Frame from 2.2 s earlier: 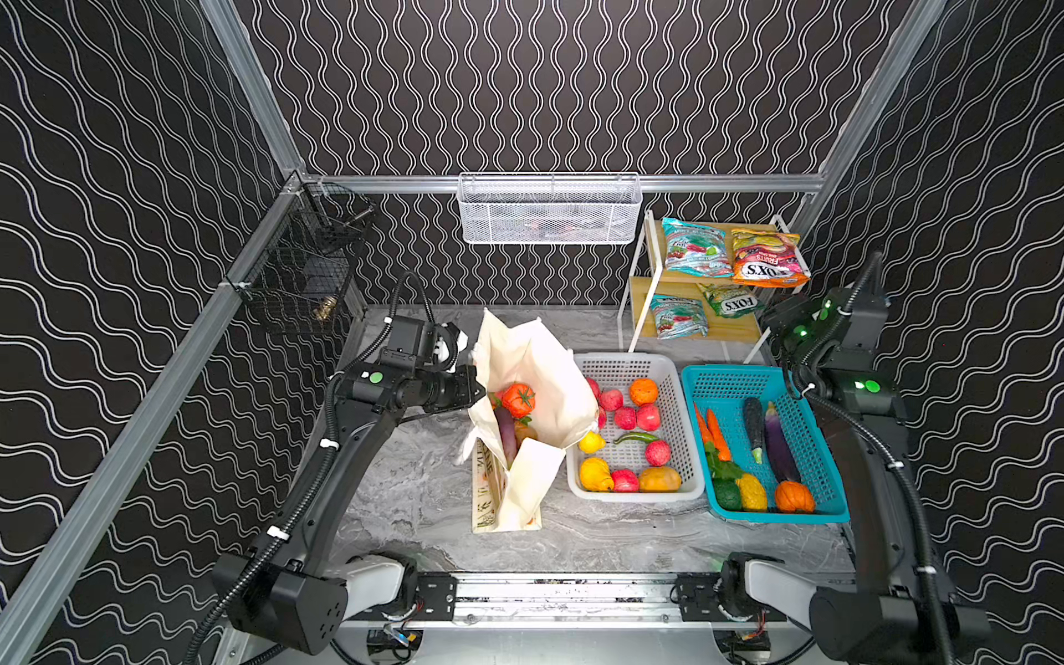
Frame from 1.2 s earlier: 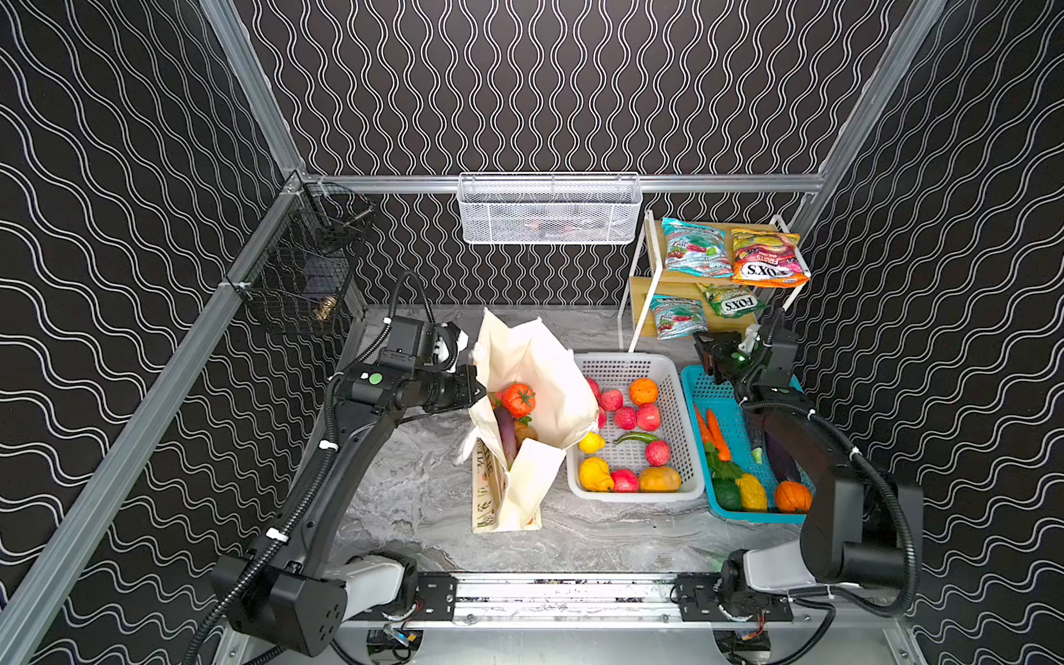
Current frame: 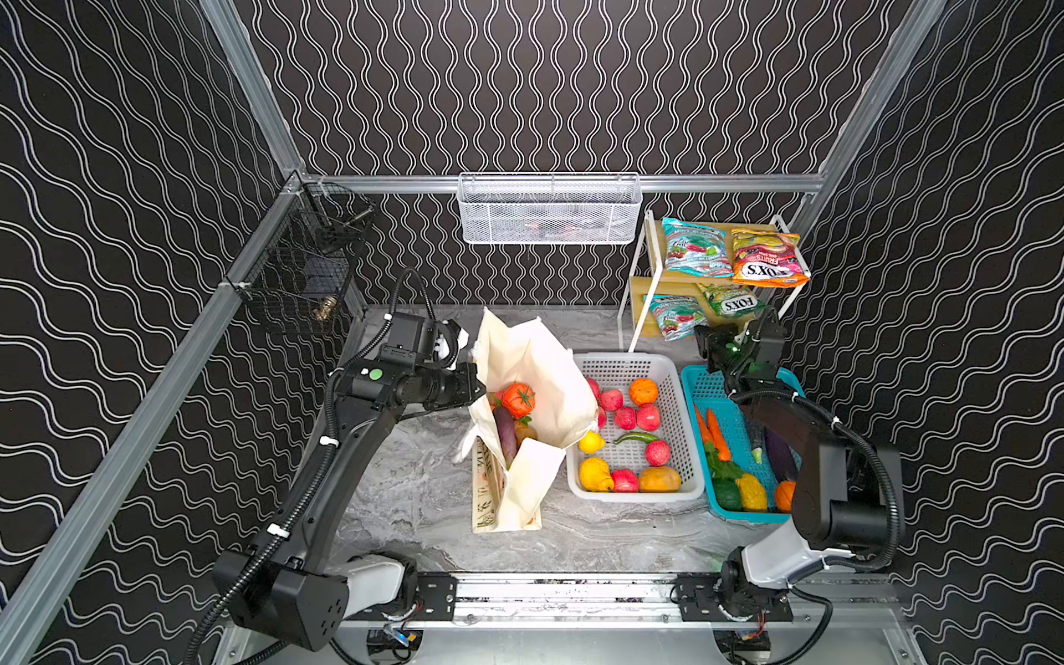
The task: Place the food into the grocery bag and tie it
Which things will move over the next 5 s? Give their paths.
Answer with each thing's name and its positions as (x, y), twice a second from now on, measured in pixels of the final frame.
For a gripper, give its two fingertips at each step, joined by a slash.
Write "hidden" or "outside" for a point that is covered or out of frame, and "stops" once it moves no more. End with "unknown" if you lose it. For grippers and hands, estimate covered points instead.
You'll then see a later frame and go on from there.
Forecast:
teal candy packet: (678, 316) (683, 326) (687, 337) (678, 344) (623, 348) (550, 364) (515, 393) (506, 411) (502, 421) stops
robot's right gripper: (697, 327)/(697, 327) (709, 316)/(709, 316) (711, 322)/(711, 322) (703, 328)/(703, 328) (640, 320)/(640, 320) (565, 333)/(565, 333) (511, 373)/(511, 373) (494, 398)/(494, 398) (486, 407)/(498, 407) (483, 379)/(513, 376) (509, 335)/(540, 332)

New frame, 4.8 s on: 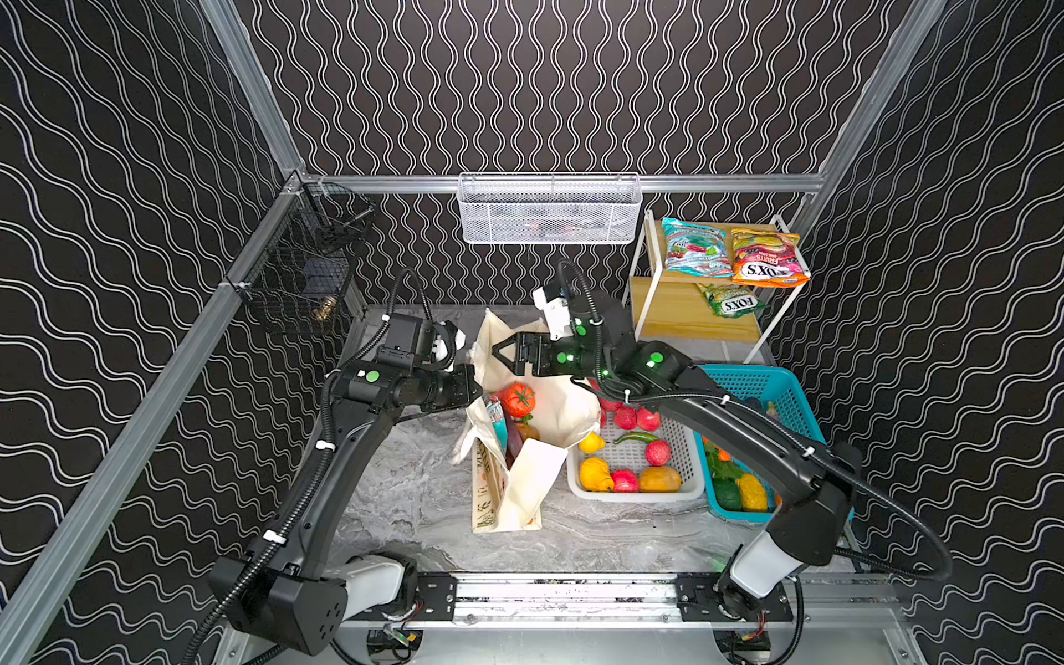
orange candy packet: (768, 258) (768, 258) (768, 258) (768, 258) (768, 258) (768, 258) (768, 257) (767, 257) (768, 259) (778, 258) (807, 268)
robot's right gripper: (493, 352)/(525, 349) (558, 308)/(587, 310) (704, 277)/(722, 293) (754, 282)/(760, 300) (747, 278)/(747, 293) (748, 268)/(746, 280) (768, 277)/(766, 291) (783, 274)/(782, 281) (780, 282)/(780, 283) (795, 270)/(795, 270) (826, 247)/(826, 247)

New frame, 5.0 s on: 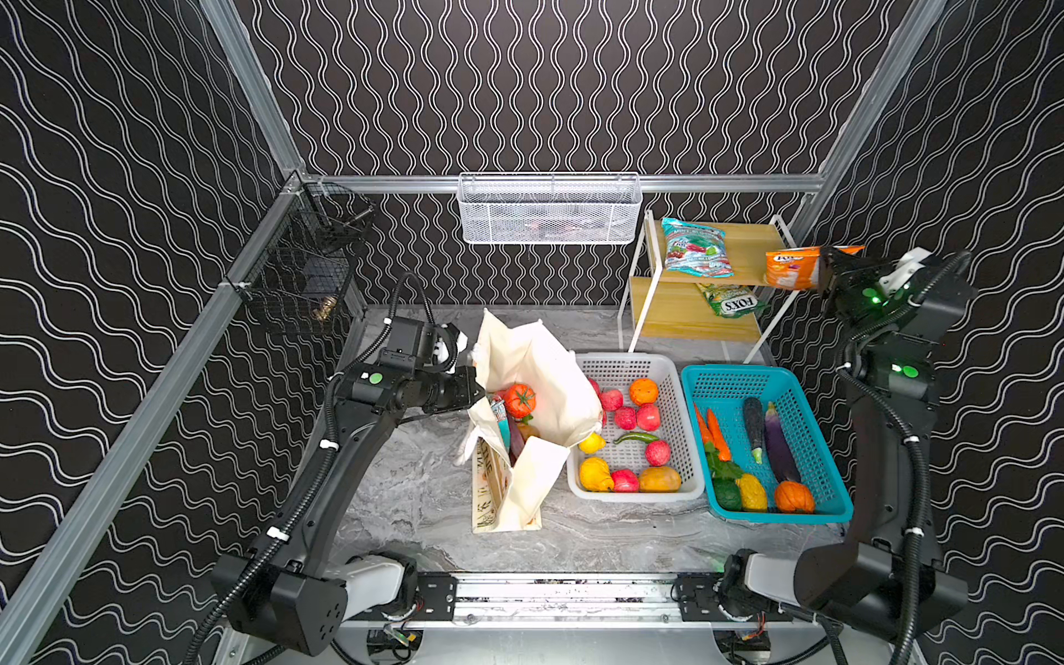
orange candy packet: (806, 268) (813, 272) (751, 297) (655, 324) (551, 341) (509, 372) (510, 406) (511, 413) stops
robot's right gripper: (824, 248)/(824, 248) (836, 244)/(836, 244) (790, 276)/(790, 276) (666, 305)/(666, 305) (558, 324)/(558, 324) (512, 358)/(513, 358) (496, 389)/(496, 389) (489, 404)/(489, 404) (483, 417)/(487, 418) (485, 384)/(511, 384) (566, 369)/(593, 371)

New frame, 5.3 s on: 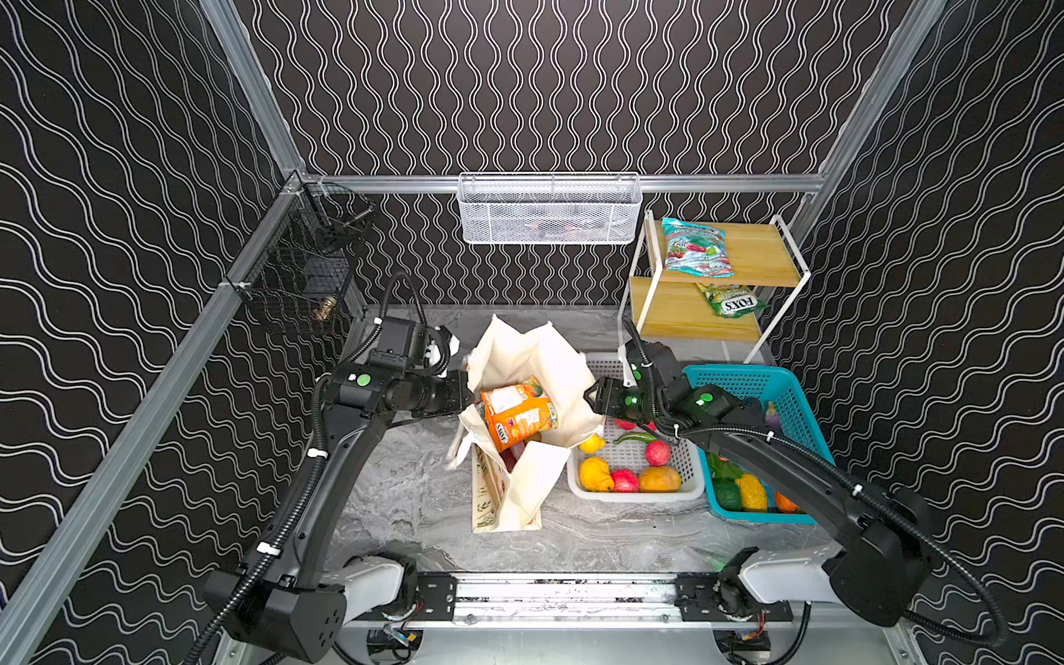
robot's left gripper: (473, 398)/(473, 398) (466, 395)/(467, 395) (466, 405)/(466, 405) (441, 399)/(470, 393) (400, 430)/(426, 412) (429, 457)/(446, 436) (450, 454)/(460, 434) (456, 448)/(463, 432) (459, 445)/(464, 433) (460, 441)/(463, 435) (440, 433)/(442, 430)
robot's right gripper: (585, 395)/(609, 400) (581, 381)/(582, 382) (591, 398)/(592, 398) (582, 393)/(599, 393) (593, 375)/(618, 376) (612, 371)/(637, 374) (612, 374)/(637, 378) (612, 375)/(636, 378) stops

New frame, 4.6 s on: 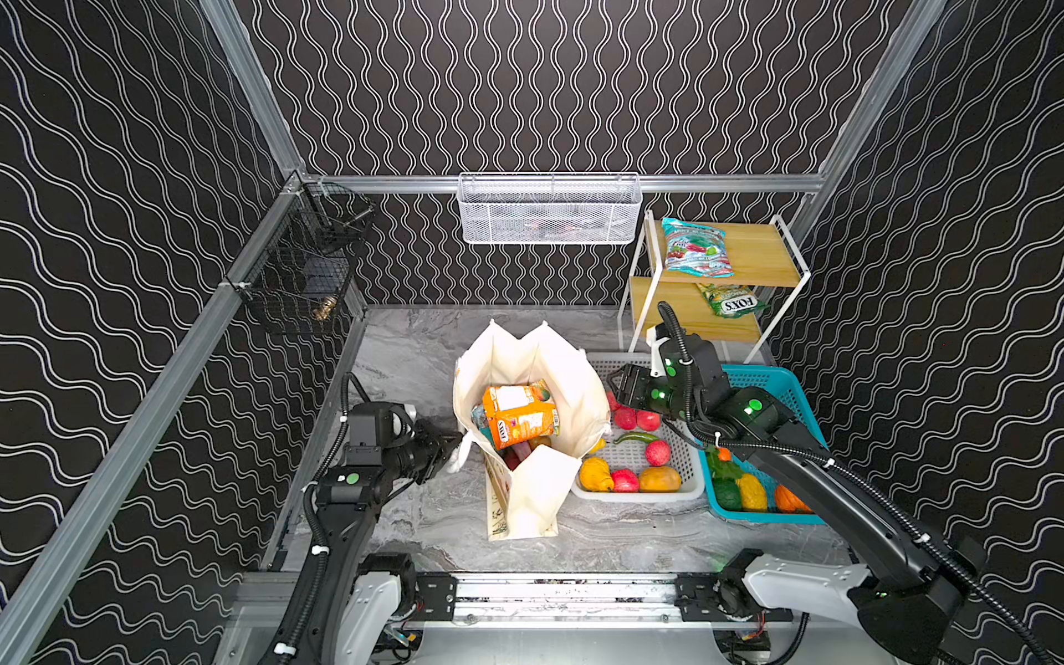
robot's left gripper: (460, 440)/(462, 436) (435, 430)/(436, 428) (414, 404)/(416, 402) (407, 371)/(409, 369) (391, 369)/(393, 368) (394, 372)/(396, 370) (396, 371)/(398, 370) (397, 370)/(399, 369) (397, 370)/(400, 369) (402, 363)/(404, 361) (425, 340)/(427, 339)
robot's right gripper: (608, 378)/(632, 382) (609, 382)/(633, 386) (612, 382)/(636, 387) (631, 389)/(650, 401) (614, 403)/(627, 418) (608, 409)/(615, 426) (597, 405)/(601, 424) (592, 406)/(594, 416) (598, 400)/(598, 402) (624, 356)/(626, 358) (583, 335)/(585, 336)

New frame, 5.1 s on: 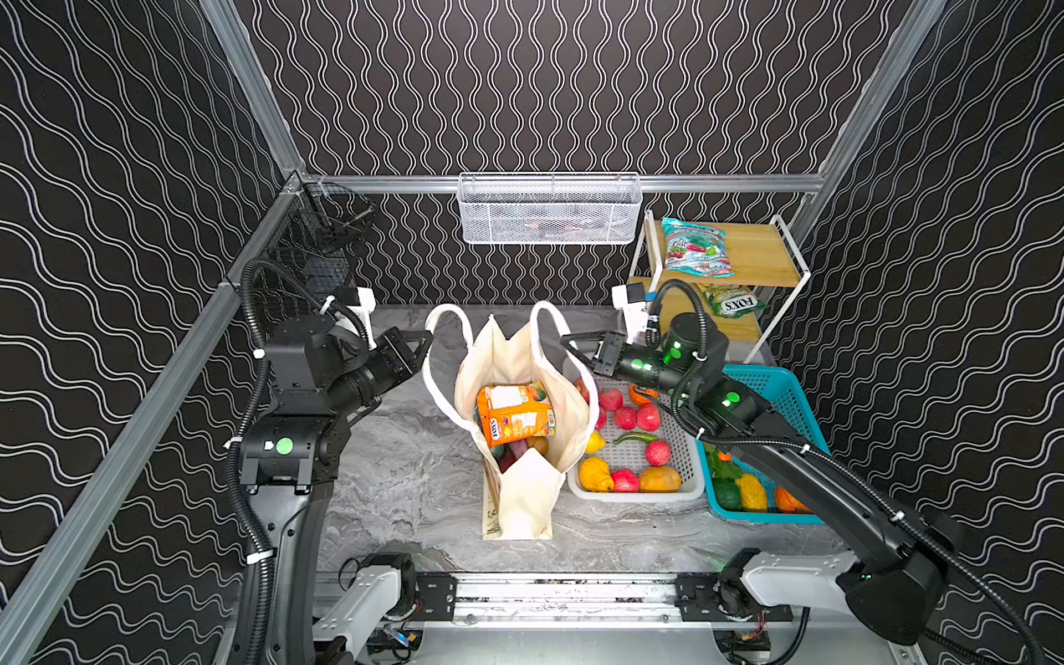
robot's left gripper: (428, 337)/(430, 335) (433, 331)/(435, 330) (475, 334)/(476, 332) (529, 344)/(531, 343) (535, 354)/(551, 351) (516, 344)/(540, 339) (468, 361)/(496, 354) (483, 368)/(508, 355) (500, 367)/(515, 357) (508, 358)/(509, 357) (492, 349)/(494, 348)
robot's right gripper: (563, 340)/(564, 340) (516, 361)/(517, 360) (500, 375)/(501, 375) (500, 381)/(501, 381) (508, 379)/(509, 379) (504, 377)/(504, 378) (503, 374)/(503, 375) (503, 376)/(503, 376) (505, 378)/(505, 378) (508, 379)/(509, 379) (529, 362)/(532, 361)

